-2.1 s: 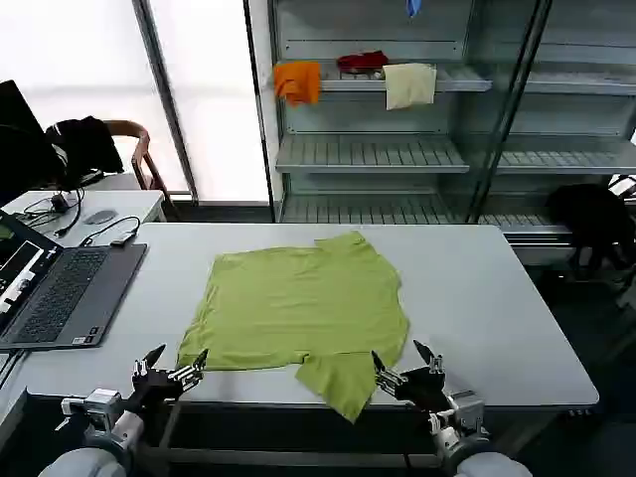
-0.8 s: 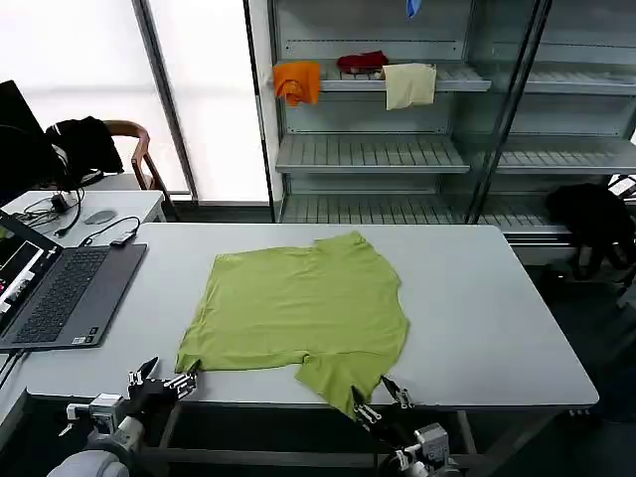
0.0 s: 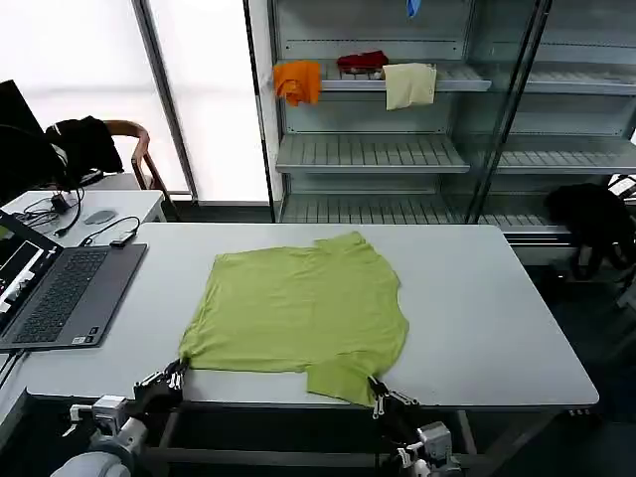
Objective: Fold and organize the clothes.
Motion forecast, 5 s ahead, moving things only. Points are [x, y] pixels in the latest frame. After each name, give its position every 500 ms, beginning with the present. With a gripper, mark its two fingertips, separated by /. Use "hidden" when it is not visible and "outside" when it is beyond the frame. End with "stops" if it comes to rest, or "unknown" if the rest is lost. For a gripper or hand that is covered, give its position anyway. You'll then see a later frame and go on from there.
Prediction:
green T-shirt: [302, 313] [303, 305] [302, 295] [301, 287] [301, 285] [301, 284] [301, 284] [301, 284] [302, 286] [301, 289] [299, 293]
robot's left gripper: [184, 357]/[184, 357] [189, 334]/[189, 334] [187, 307]/[187, 307] [191, 296]/[193, 296] [182, 289]/[214, 289] [177, 287]/[210, 287] [182, 304]/[214, 305] [184, 309]/[216, 310] [202, 314]/[203, 314] [206, 315]/[206, 315] [201, 317]/[201, 317]
robot's right gripper: [372, 367]/[372, 367] [372, 326]/[372, 326] [367, 296]/[367, 296] [366, 275]/[366, 275] [350, 264]/[381, 259] [359, 262]/[390, 257] [372, 291]/[404, 286] [390, 311]/[407, 308] [395, 319]/[395, 319] [392, 319]/[392, 319] [390, 323]/[390, 323]

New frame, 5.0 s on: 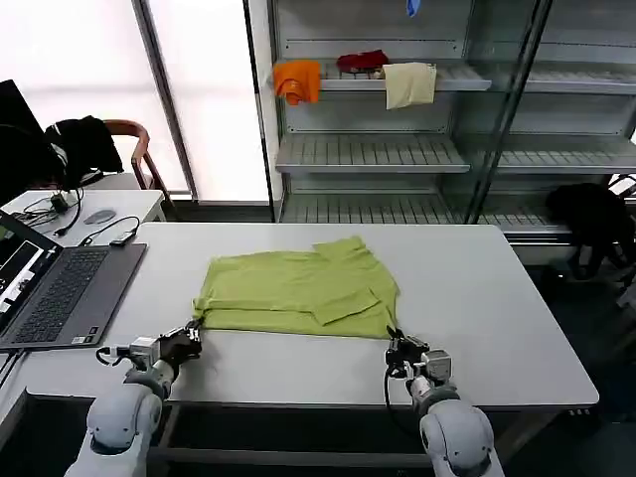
green T-shirt: [299, 293] [294, 312] [284, 329] stops
robot's left gripper: [201, 317]/[201, 317] [188, 333]/[188, 333] [155, 360]/[193, 362] [139, 344]/[179, 345] [157, 295]/[193, 300] [183, 280]/[213, 285] [195, 287]/[208, 289] [205, 290]/[206, 291] [208, 291]/[208, 291] [207, 285]/[207, 285] [204, 284]/[204, 284]
robot's right gripper: [390, 323]/[390, 323] [389, 346]/[389, 346] [369, 368]/[403, 361] [370, 334]/[406, 327] [350, 276]/[383, 271] [344, 258]/[374, 254] [338, 262]/[367, 257] [350, 270]/[351, 269] [348, 272]/[348, 272] [350, 266]/[350, 266] [351, 262]/[351, 262]

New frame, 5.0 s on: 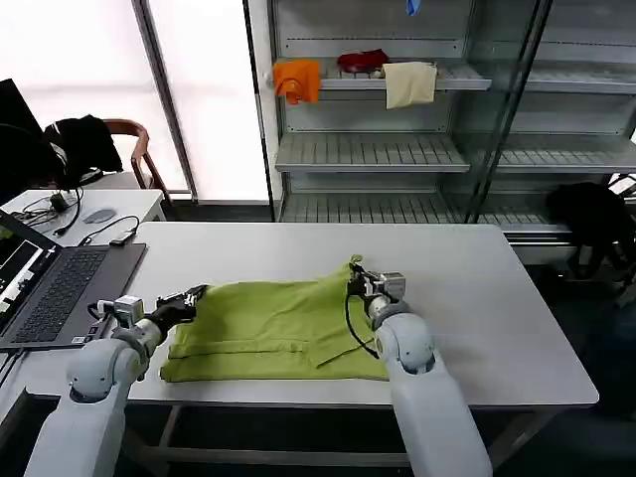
green T-shirt: [284, 329] [284, 336] [284, 344] [284, 347] [286, 349] [286, 349] [286, 349] [286, 349] [288, 349] [291, 349] [265, 345]
robot's left gripper: [204, 284]/[204, 284] [198, 296]/[198, 296] [200, 314]/[200, 314] [196, 317]/[197, 317] [182, 317]/[212, 326] [176, 318]/[208, 327] [167, 319]/[200, 322] [165, 327]/[194, 324] [184, 334]/[186, 333] [192, 334]/[192, 334] [171, 319]/[171, 319]
robot's right gripper: [351, 262]/[351, 262] [352, 284]/[352, 284] [356, 308]/[356, 308] [362, 316]/[362, 316] [350, 324]/[382, 316] [357, 324]/[389, 314] [369, 283]/[404, 277] [374, 267]/[409, 261] [378, 265]/[413, 260] [386, 263]/[421, 259] [387, 264]/[423, 259]

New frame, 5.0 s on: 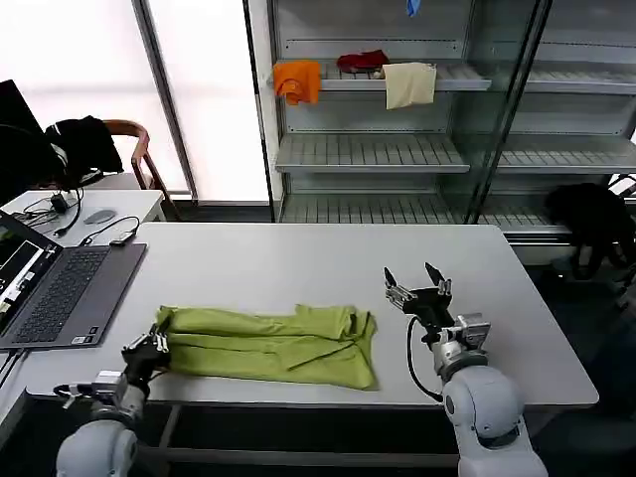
green T-shirt: [265, 345] [192, 335] [199, 333] [223, 335] [230, 339] stops
robot's left gripper: [171, 319]/[171, 319] [101, 285]/[101, 285] [125, 273]/[125, 273] [215, 286]/[216, 287] [253, 299]/[261, 302] [264, 312]/[296, 325] [275, 314]/[307, 327] [214, 294]/[249, 300] [181, 307]/[214, 308] [174, 319]/[206, 318] [199, 324]/[200, 324]
robot's right gripper: [387, 264]/[423, 259] [384, 271]/[418, 266] [382, 279]/[415, 273] [381, 286]/[413, 280] [380, 288]/[412, 282] [380, 286]/[412, 280] [380, 286]/[413, 279] [377, 283]/[410, 275] stops

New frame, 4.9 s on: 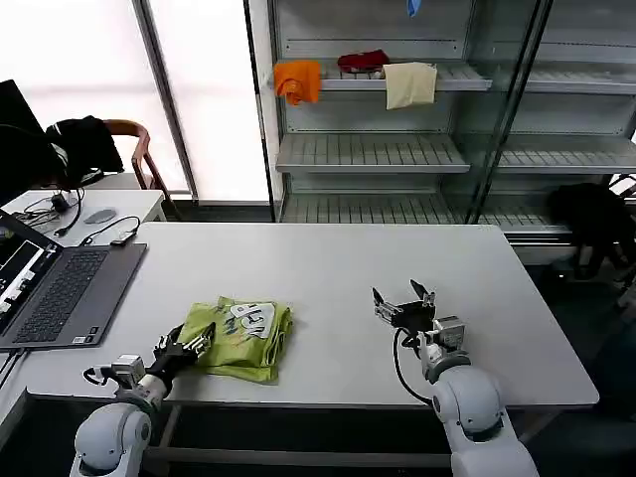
green T-shirt: [234, 339] [236, 339] [202, 329] [143, 304] [148, 301] [210, 306] [239, 316] [258, 327] [269, 334] [268, 333] [281, 333]
robot's left gripper: [197, 323]/[199, 323] [202, 325]/[202, 325] [181, 309]/[181, 309] [113, 268]/[114, 268] [121, 261]/[122, 261] [219, 286]/[221, 286] [274, 293]/[308, 307] [305, 294]/[338, 307] [234, 282]/[268, 291] [174, 271]/[211, 275] [147, 269]/[185, 271]
robot's right gripper: [375, 284]/[408, 277] [375, 283]/[408, 276] [376, 282]/[408, 275] [377, 286]/[409, 279] [388, 292]/[420, 285] [393, 296]/[425, 290] [389, 293]/[421, 286] [374, 287]/[406, 282] [330, 310]/[360, 309] [311, 324]/[322, 323] [316, 326]/[316, 326]

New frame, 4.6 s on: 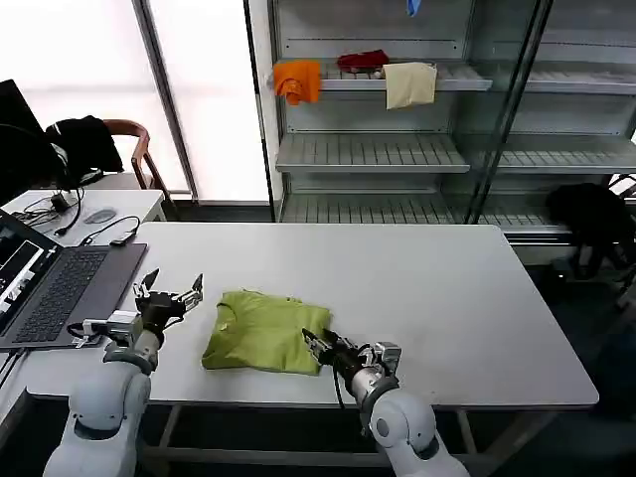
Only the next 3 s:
green T-shirt: [267, 333] [285, 332] [303, 332] [329, 330] [347, 328] stops
robot's left gripper: [167, 270]/[203, 273] [145, 269]/[183, 271] [139, 271]/[177, 272] [149, 276]/[186, 277] [156, 279]/[192, 281] [155, 276]/[190, 277] [153, 279]/[187, 277]
robot's right gripper: [315, 326]/[315, 326] [319, 326]/[319, 326] [342, 319]/[342, 319] [379, 309]/[379, 309] [379, 310]/[411, 305] [407, 299]/[441, 291] [450, 296]/[487, 288]

